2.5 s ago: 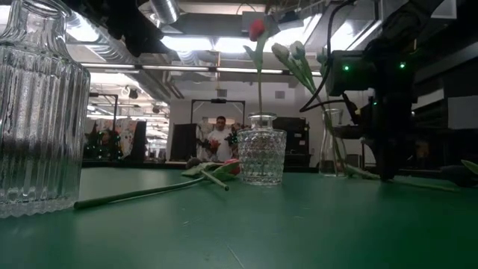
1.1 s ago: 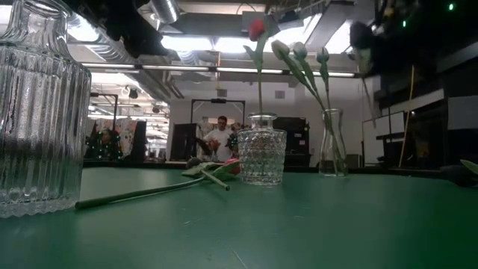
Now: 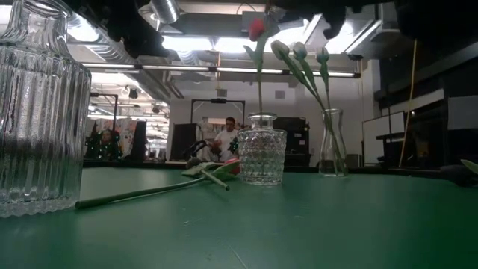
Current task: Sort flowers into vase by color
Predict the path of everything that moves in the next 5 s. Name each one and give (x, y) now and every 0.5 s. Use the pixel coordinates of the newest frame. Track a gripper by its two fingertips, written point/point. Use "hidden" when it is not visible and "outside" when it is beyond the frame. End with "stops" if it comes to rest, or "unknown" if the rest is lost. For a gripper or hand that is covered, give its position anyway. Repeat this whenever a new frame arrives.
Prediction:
red tulip: (267, 11) (265, 24) (263, 36) (261, 48) (260, 58) (257, 71) (256, 78) stops
robot's left gripper: (168, 54)/(163, 42) (168, 55)/(163, 42) (168, 56)/(163, 43) (168, 56)/(164, 43) (168, 56)/(164, 43) (168, 56)/(163, 43) (170, 64)/(150, 50) (198, 115)/(200, 98) (216, 138)/(222, 128) (217, 164)/(227, 160) (214, 171)/(221, 170)
robot's right gripper: outside (273, 13)/(273, 13) (264, 19)/(264, 19) (260, 35)/(260, 35) (259, 51)/(259, 51) (249, 44)/(260, 53) (249, 14)/(259, 29) outside/(263, 13) outside outside outside

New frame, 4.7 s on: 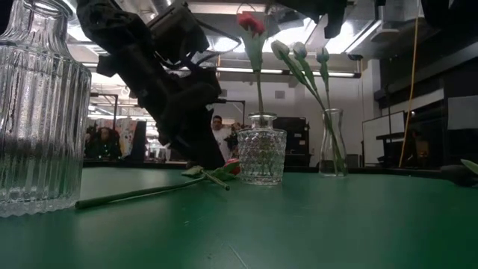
red tulip: (172, 185) (172, 185) (180, 167) (199, 137) (204, 158) (208, 169) (209, 170) (208, 170) (206, 170) (205, 166) (205, 142)
black tulip: (203, 172) (202, 173) (198, 163) (203, 140) (186, 164) (181, 171) (181, 171) (179, 172) (176, 173) (172, 174) (164, 173)
robot's left gripper: (214, 168)/(223, 166) (216, 171)/(219, 170) (221, 157)/(222, 157) (225, 117)/(225, 117) (214, 74)/(214, 74) (210, 76)/(210, 76) (216, 136)/(224, 130) (208, 168)/(225, 161) (203, 178)/(219, 173) (207, 178)/(208, 178) (208, 153)/(208, 153)
robot's right gripper: outside outside outside outside outside outside/(274, 4) outside/(273, 3) outside/(271, 3) stops

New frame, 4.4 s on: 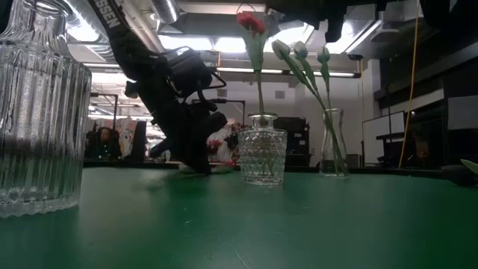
red tulip: (205, 170) (205, 147) (202, 135) (190, 166) stops
black tulip: (173, 174) (165, 173) (159, 173) (159, 173) (159, 173) (159, 173) (157, 172) (153, 172) stops
robot's left gripper: (207, 178)/(208, 178) (206, 160)/(206, 160) (208, 116)/(208, 116) (196, 86)/(196, 86) (187, 106)/(188, 104) (178, 149)/(179, 148) (175, 171)/(175, 172) (171, 169)/(171, 169) (180, 157)/(181, 157) (179, 152)/(181, 151) (164, 159)/(167, 159)
robot's right gripper: outside outside/(269, 1) outside/(269, 2) outside/(269, 4) outside/(269, 12) (260, 4)/(269, 21) stops

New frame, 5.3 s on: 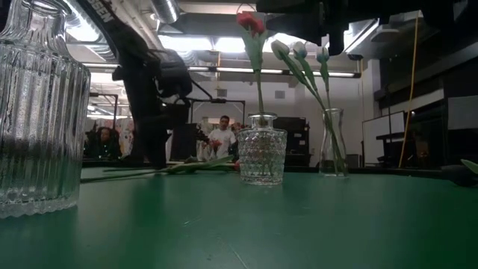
red tulip: (191, 167) (193, 160) (191, 123) (184, 81) hidden hidden hidden hidden hidden hidden hidden
robot's left gripper: (160, 172)/(164, 172) (161, 172)/(161, 172) (170, 137)/(170, 137) (167, 64)/(167, 64) outside outside outside outside outside outside outside
robot's right gripper: (260, 5)/(269, 23) (260, 5)/(269, 23) (260, 5)/(269, 24) (256, 4)/(266, 22) outside outside outside outside outside outside outside

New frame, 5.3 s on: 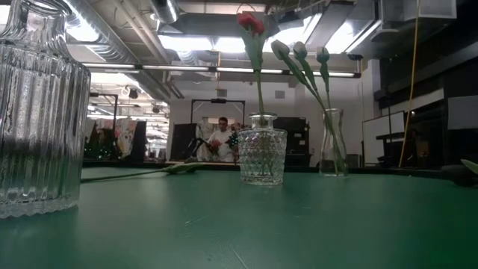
red tulip: hidden hidden hidden (301, 7) (290, 21) (275, 31) (268, 43) (266, 54) (266, 59) (267, 64) (267, 69)
robot's left gripper: outside outside outside outside outside outside outside outside (173, 9)/outside (172, 14)/outside (171, 17)/(172, 1)
robot's right gripper: outside outside outside outside outside outside (264, 19)/(264, 19) (260, 34)/(261, 36) (256, 27)/(263, 40) (260, 46)/(270, 57) (262, 62)/(272, 71)

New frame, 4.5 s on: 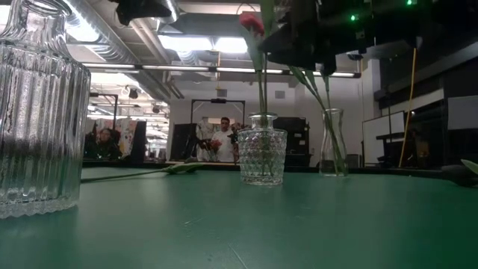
red tulip: (267, 64) (267, 69) (268, 74) (269, 78) stops
black tulip: (465, 174) (465, 174) (465, 174) (465, 174) (465, 174) (465, 174) (461, 174) (435, 158) (385, 88) hidden hidden
robot's left gripper: (172, 14)/outside (171, 17)/(172, 1) (170, 17)/(172, 1) (170, 19)/(170, 5) (168, 22)/(169, 7) (168, 22)/(169, 7) (168, 22)/(170, 6) (168, 22)/(170, 6) (168, 23)/(170, 6) (168, 23)/(170, 7) (160, 37)/(162, 23)
robot's right gripper: (260, 46)/(270, 57) (262, 62)/(272, 71) (288, 58)/(296, 71) (391, 87)/(402, 104) outside outside outside outside (381, 56)/(381, 57) outside outside

